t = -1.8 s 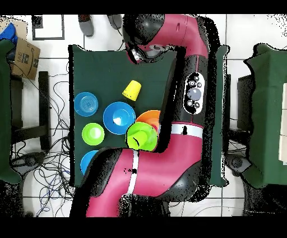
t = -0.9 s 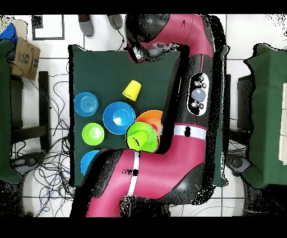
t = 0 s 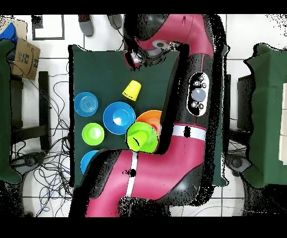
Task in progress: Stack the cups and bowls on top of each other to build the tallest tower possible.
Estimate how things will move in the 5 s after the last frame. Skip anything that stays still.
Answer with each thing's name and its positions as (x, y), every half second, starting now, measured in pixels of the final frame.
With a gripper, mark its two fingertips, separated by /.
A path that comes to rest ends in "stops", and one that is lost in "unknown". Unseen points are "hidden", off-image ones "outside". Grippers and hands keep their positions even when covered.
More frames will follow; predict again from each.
gripper: (135, 70)/(145, 67) (138, 81)/(147, 78) (143, 85)/(153, 83) (148, 88)/(158, 86) (148, 94)/(158, 92) (153, 95)/(163, 93) (161, 96)/(170, 94) (159, 102)/(168, 101) (155, 108)/(165, 107) (152, 110)/(162, 109) (150, 106)/(160, 106)

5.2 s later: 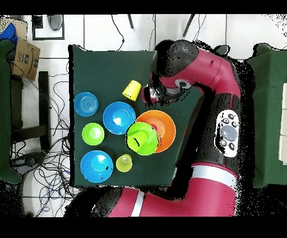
gripper: (150, 106)/(160, 105) (151, 102)/(161, 101) (150, 104)/(159, 103) (148, 105)/(157, 104) (145, 111)/(155, 110) (146, 114)/(155, 113) (156, 112)/(165, 109) (155, 107)/(163, 103) (151, 111)/(160, 107) (151, 119)/(160, 116) (150, 117)/(159, 114)

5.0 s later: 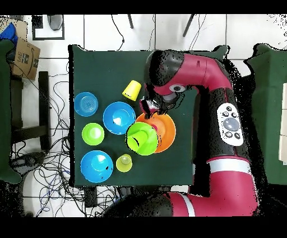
large green bowl: (142, 139) (142, 139) (142, 139) (142, 139) (142, 138) (141, 137) (142, 134) (145, 128) (150, 123) (150, 122) (148, 124)
green cup: (137, 141) (137, 141) (137, 141) (137, 141) (138, 140) (136, 135) (137, 131) (142, 123) (148, 117) (147, 118) (145, 119)
gripper: (150, 117)/(159, 114) (144, 118)/(153, 114) (143, 121)/(152, 117) (143, 122)/(150, 117) (142, 122)/(149, 116) (143, 118)/(150, 113) (149, 118)/(156, 112) (160, 118)/(167, 113) (163, 121)/(170, 115) (160, 123)/(167, 117) (148, 113)/(156, 107)

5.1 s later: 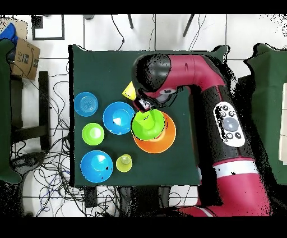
gripper: (145, 111)/(153, 105) (132, 95)/(141, 91) (130, 88)/(140, 86) (131, 81)/(141, 79) (129, 81)/(139, 79) (129, 82)/(139, 81) (134, 81)/(144, 79) (135, 78)/(145, 75) (130, 85)/(139, 82) (129, 96)/(138, 93) (128, 99)/(136, 95)

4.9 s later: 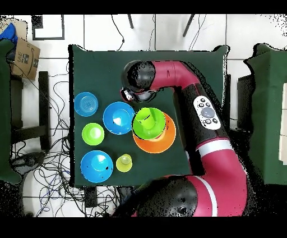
gripper: (128, 99)/(136, 95) (130, 102)/(137, 98) (133, 101)/(141, 97) (134, 98)/(142, 94) (133, 99)/(140, 95) (132, 99)/(140, 95) (130, 98)/(138, 94) (128, 96)/(136, 92) (126, 96)/(133, 92) (122, 104)/(130, 100) (124, 104)/(132, 101)

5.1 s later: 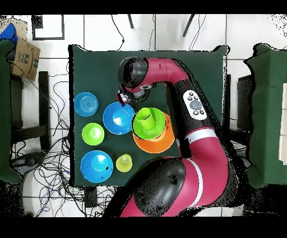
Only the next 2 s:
large blue bowl: (119, 118) (119, 118) (119, 118) (117, 125) (117, 128)
gripper: (124, 104)/(132, 100) (128, 99)/(136, 95) (127, 102)/(134, 98) (127, 110)/(134, 106) (125, 112)/(133, 108)

